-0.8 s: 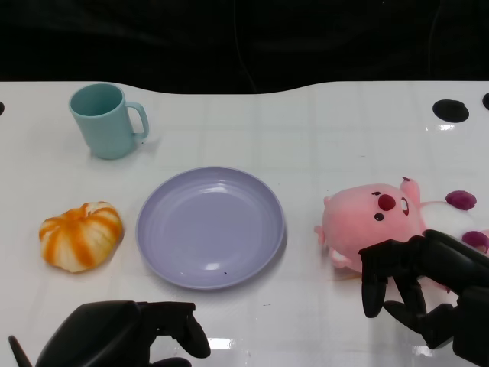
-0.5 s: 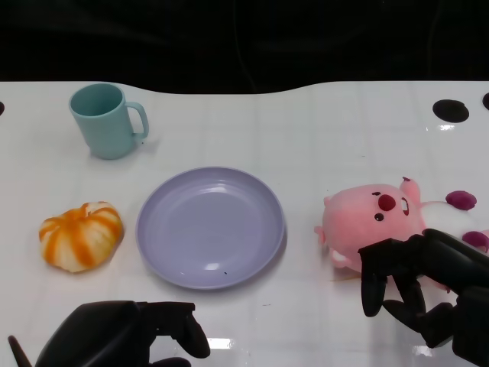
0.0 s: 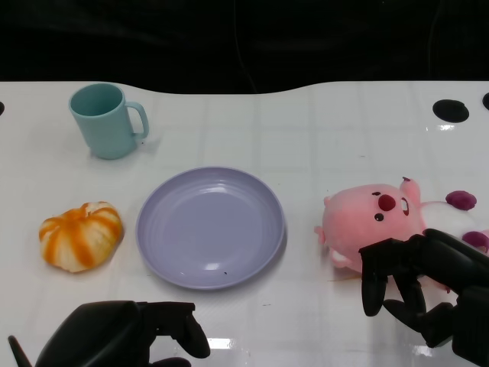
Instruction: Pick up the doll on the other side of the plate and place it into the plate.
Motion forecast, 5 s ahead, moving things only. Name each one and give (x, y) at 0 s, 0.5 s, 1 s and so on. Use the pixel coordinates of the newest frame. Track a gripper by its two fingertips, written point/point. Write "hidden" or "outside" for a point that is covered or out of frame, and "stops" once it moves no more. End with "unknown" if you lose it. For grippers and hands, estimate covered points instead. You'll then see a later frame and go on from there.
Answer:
pink plush doll: (407, 229) (407, 229) (407, 229) (407, 229) (407, 229) (405, 230) (398, 224) (393, 222) (389, 221) (384, 200) (333, 180)
left gripper: (188, 364)/(205, 354) (187, 364)/(204, 355) (188, 363)/(205, 354) (188, 363)/(205, 354) (189, 362)/(206, 353) (189, 364)/(206, 356) (193, 365)/(210, 358) (194, 365)/(211, 360) (193, 365)/(211, 361) (195, 365)/(212, 359) (199, 365)/(216, 365)
right gripper: (385, 302)/(371, 313) (371, 295)/(346, 294) (377, 281)/(349, 245) (382, 266)/(352, 196) (387, 255)/(355, 159) (377, 225)/(355, 175) (362, 208)/(348, 172) (358, 213)/(344, 178) (358, 223)/(342, 187) (354, 219)/(342, 164) (309, 200)/(294, 142)

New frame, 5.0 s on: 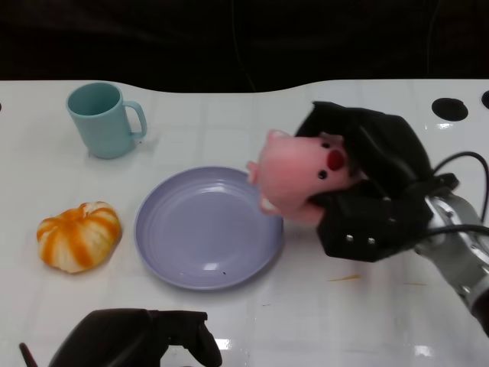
pink plush doll: (333, 180) (281, 189) (228, 199) (215, 207) (216, 210) stops
left gripper: (199, 365)/(216, 365) (204, 365)/(222, 365) (210, 365)/(228, 365) (211, 365)/(229, 365) (209, 365)/(227, 365) (206, 365)/(224, 363) (205, 365)/(222, 360) (203, 365)/(220, 358) (199, 365)/(216, 357) (195, 365)/(212, 357) (196, 365)/(213, 359)
right gripper: (309, 200)/(294, 142) (260, 209)/(238, 151) (212, 217)/(182, 161) (199, 225)/(164, 146) (211, 227)/(171, 136) (256, 249)/(210, 157) (316, 268)/(280, 222) (366, 281)/(347, 290) (376, 296)/(362, 305) (374, 306)/(361, 313) (372, 307)/(359, 314)

